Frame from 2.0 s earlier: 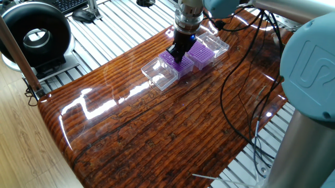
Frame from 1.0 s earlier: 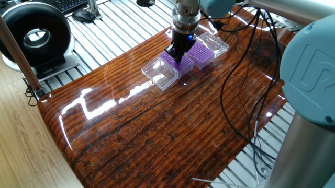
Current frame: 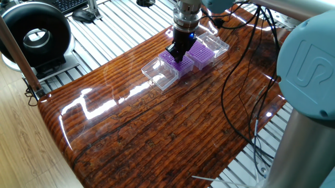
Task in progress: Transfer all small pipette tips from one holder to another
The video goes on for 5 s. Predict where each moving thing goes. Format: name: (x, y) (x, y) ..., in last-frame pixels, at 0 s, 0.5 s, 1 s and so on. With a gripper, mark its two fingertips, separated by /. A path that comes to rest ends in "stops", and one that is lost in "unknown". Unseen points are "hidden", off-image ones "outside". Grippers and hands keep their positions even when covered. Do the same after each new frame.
small clear pipette tip: (177, 63) (177, 63) (177, 63) (177, 63) (177, 63) (177, 63) (177, 63) (177, 63) (177, 63) (177, 63) (181, 53)
gripper: (176, 62)/(180, 60) (175, 61)/(179, 59) (175, 61)/(179, 59) (175, 61)/(179, 59) (175, 61)/(178, 60) (177, 60)/(177, 60) (176, 59)/(177, 59) (178, 56)/(178, 56) (177, 53)/(177, 53) (178, 51)/(178, 51) (180, 47)/(181, 47)

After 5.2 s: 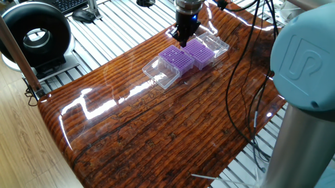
small clear pipette tip: (182, 50) (188, 46) (195, 45) (197, 45) stops
gripper: (182, 46)/(182, 46) (188, 43)/(189, 42) (194, 41)/(195, 41) (197, 42)/(198, 42) (197, 43)/(198, 43) stops

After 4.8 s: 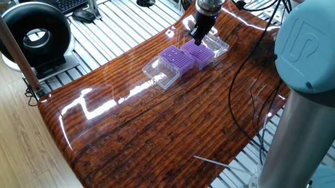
small clear pipette tip: (197, 48) (197, 48) (198, 48) (198, 48) (198, 48) (198, 48) (198, 49) (198, 49) (199, 53) (201, 55) (201, 55)
gripper: (197, 45)/(197, 44) (197, 45)/(197, 45) (198, 45)/(198, 45) (198, 44)/(198, 44) (198, 45)/(198, 44) (198, 45)/(198, 45) (198, 46)/(198, 46) (199, 47)/(199, 47) (199, 49)/(201, 49) (200, 52)/(203, 50) (201, 53)/(204, 50)

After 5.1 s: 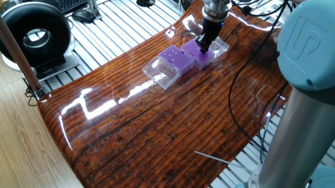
gripper: (201, 53)/(205, 50) (203, 52)/(206, 50) (204, 51)/(207, 49) (202, 50)/(206, 48) (199, 48)/(202, 46) (191, 50)/(195, 47) (184, 51)/(189, 48) (180, 54)/(185, 51) (176, 56)/(181, 53) (174, 57)/(180, 54) (173, 58)/(178, 55)

